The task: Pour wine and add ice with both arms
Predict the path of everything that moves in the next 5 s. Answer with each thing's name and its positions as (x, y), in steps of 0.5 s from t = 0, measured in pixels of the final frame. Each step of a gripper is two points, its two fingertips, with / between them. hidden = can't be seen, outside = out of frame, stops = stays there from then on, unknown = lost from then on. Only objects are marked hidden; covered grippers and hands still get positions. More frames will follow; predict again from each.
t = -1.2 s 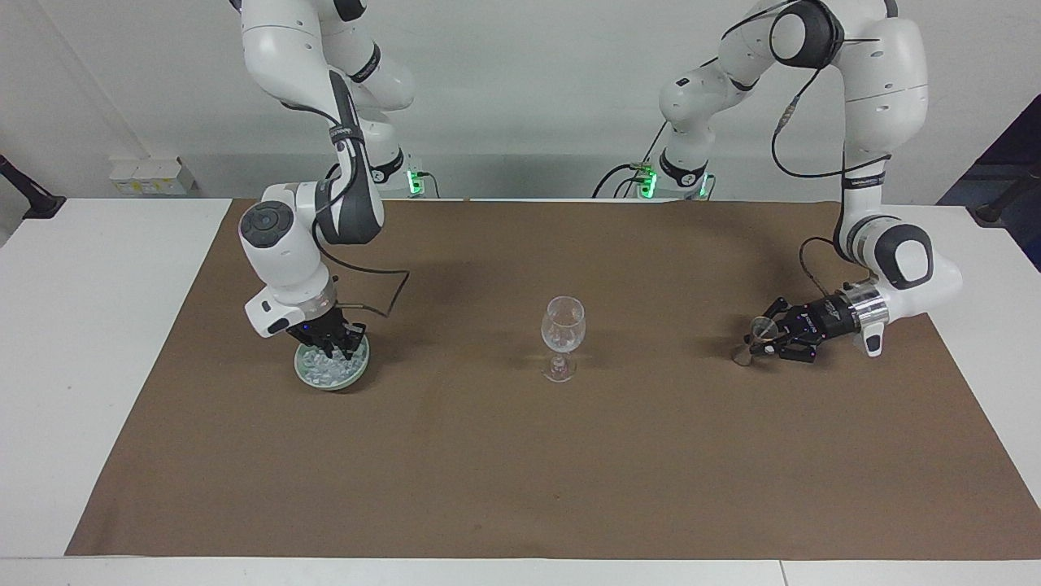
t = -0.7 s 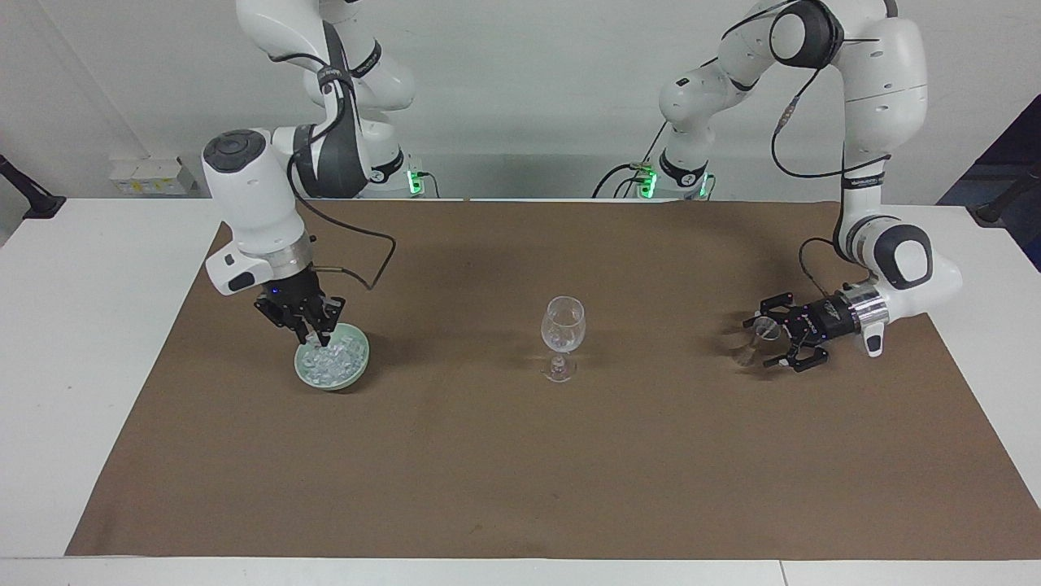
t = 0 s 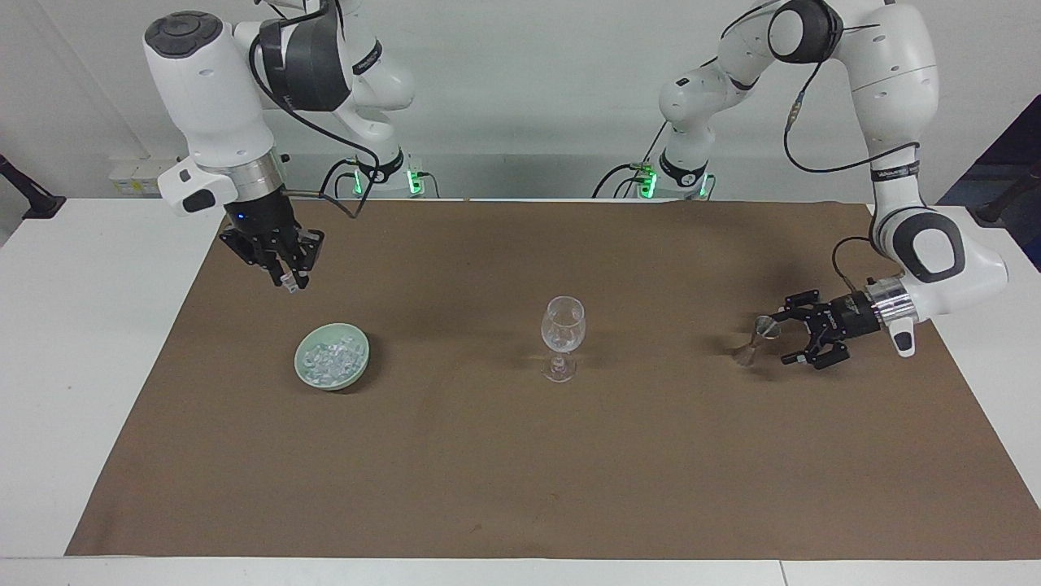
clear ice cube: (291, 283) (293, 272) (346, 267) (429, 252) (512, 253) (551, 265) (561, 292) (563, 297) (566, 316) (566, 317) (564, 330)
robot's left gripper: (784, 360)/(769, 324) (834, 343)/(826, 311) (832, 311)/(848, 292) (820, 284)/(859, 277) (775, 251)/(824, 251) (778, 231)/(832, 235) (778, 231)/(832, 236) (782, 230)/(838, 232) (818, 226)/(872, 226) (794, 227)/(849, 229) (781, 227)/(837, 230)
robot's right gripper: (283, 282)/(303, 284) (284, 271)/(305, 273) (339, 266)/(358, 269) (416, 251)/(435, 254) (501, 252)/(520, 256) (542, 261)/(561, 264) (554, 294)/(573, 296) (554, 301)/(572, 303) (559, 321)/(577, 322) stops

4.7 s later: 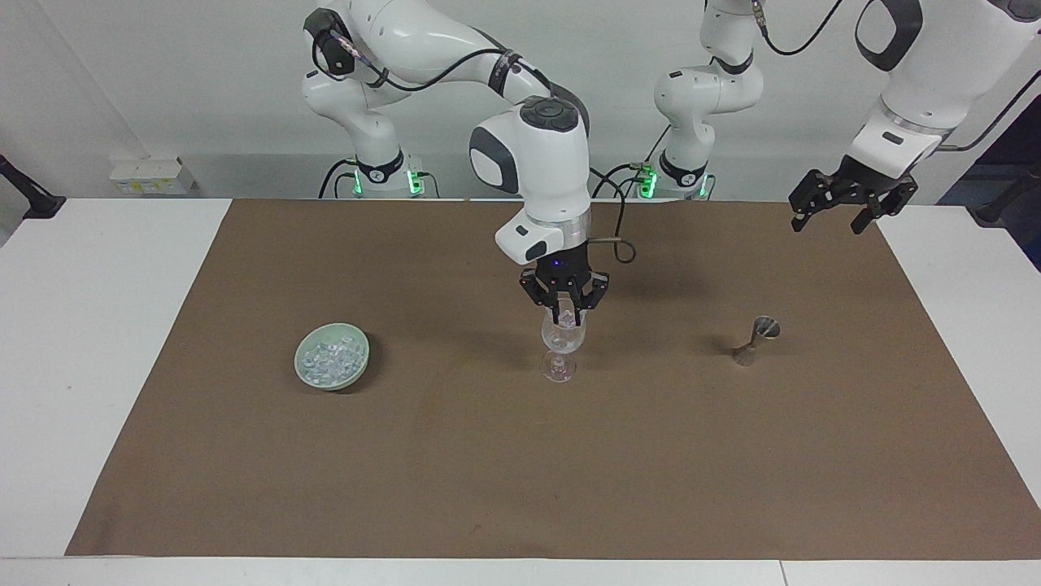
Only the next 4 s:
clear ice cube: (566, 317) (563, 340) stops
robot's right gripper: (557, 320)/(578, 322) (554, 316)/(582, 319) (554, 296)/(584, 298) (490, 265)/(526, 271) (363, 205)/(419, 219) (333, 184)/(390, 197) (293, 190)/(350, 201) (274, 190)/(332, 199) unknown

